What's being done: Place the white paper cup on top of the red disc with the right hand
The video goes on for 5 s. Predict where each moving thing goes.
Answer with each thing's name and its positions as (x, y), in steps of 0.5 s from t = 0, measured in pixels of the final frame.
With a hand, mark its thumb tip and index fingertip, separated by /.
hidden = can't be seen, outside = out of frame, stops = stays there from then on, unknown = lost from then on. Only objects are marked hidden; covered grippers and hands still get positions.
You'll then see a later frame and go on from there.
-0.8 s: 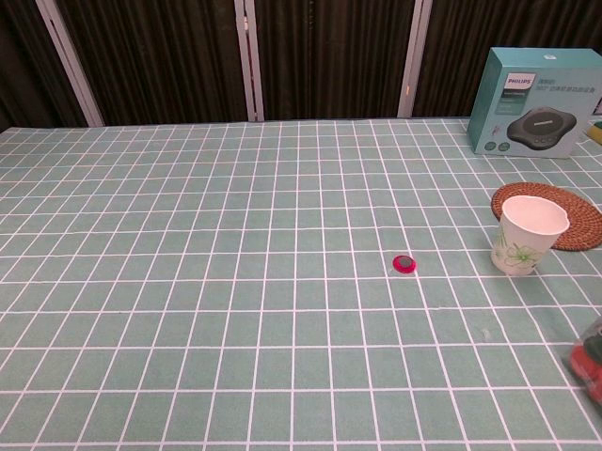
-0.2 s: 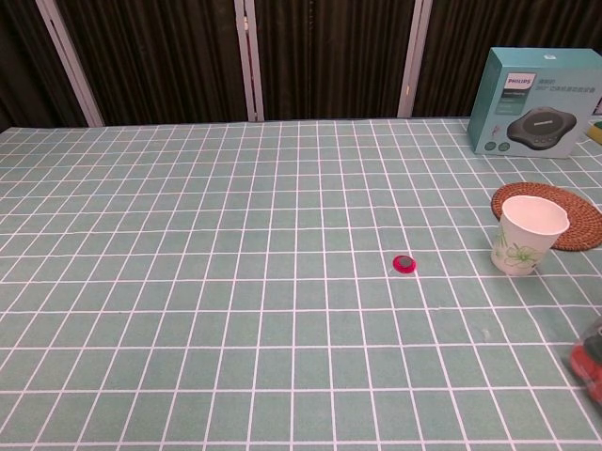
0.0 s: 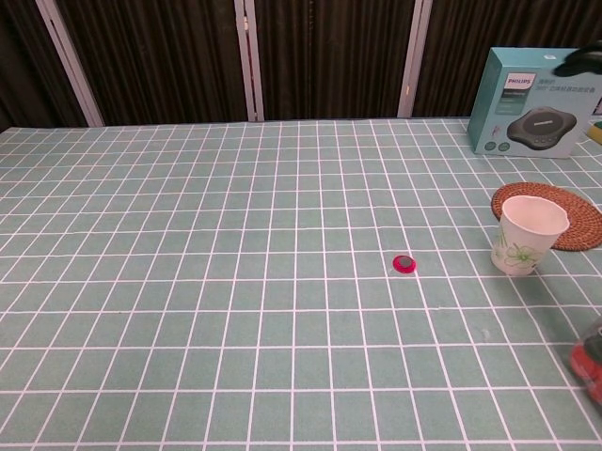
white paper cup with flower print: (527, 235) (527, 235) (527, 235) (527, 235) (492, 223) (463, 218) (465, 235) (489, 249) (491, 256) hidden (440, 209)
silver robot hand with black fingers: (600, 146)/(554, 72) (517, 228)/(412, 162) (556, 271)/(439, 227) (550, 252)/(452, 229) (503, 242)/(433, 217) (465, 238)/(417, 211) (468, 256)/(413, 222) (495, 273)/(402, 214) (501, 275)/(399, 228) (507, 280)/(399, 239) (482, 244)/(379, 219)

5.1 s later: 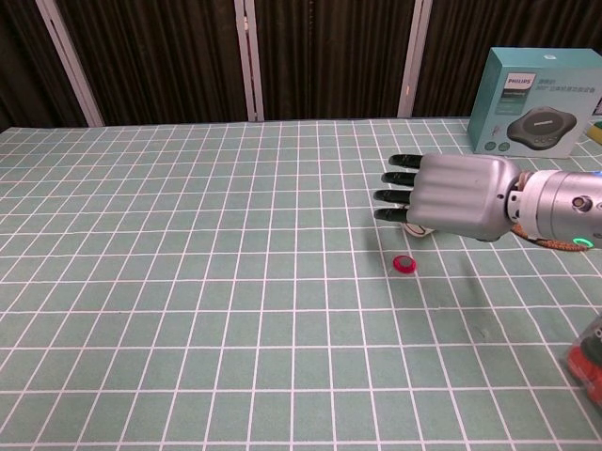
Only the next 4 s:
white paper cup with flower print: (440, 209) (443, 212) (439, 213) (416, 202) (386, 218) (378, 225) (388, 234) (393, 240) (393, 240)
silver robot hand with black fingers: (476, 235)/(374, 214) (462, 235)/(376, 218) (441, 230)/(381, 216) (413, 213)/(365, 192) (379, 220)/(345, 190) (370, 224)/(341, 187) (387, 232)/(351, 184) (427, 227)/(378, 164) (540, 153)/(490, 83)

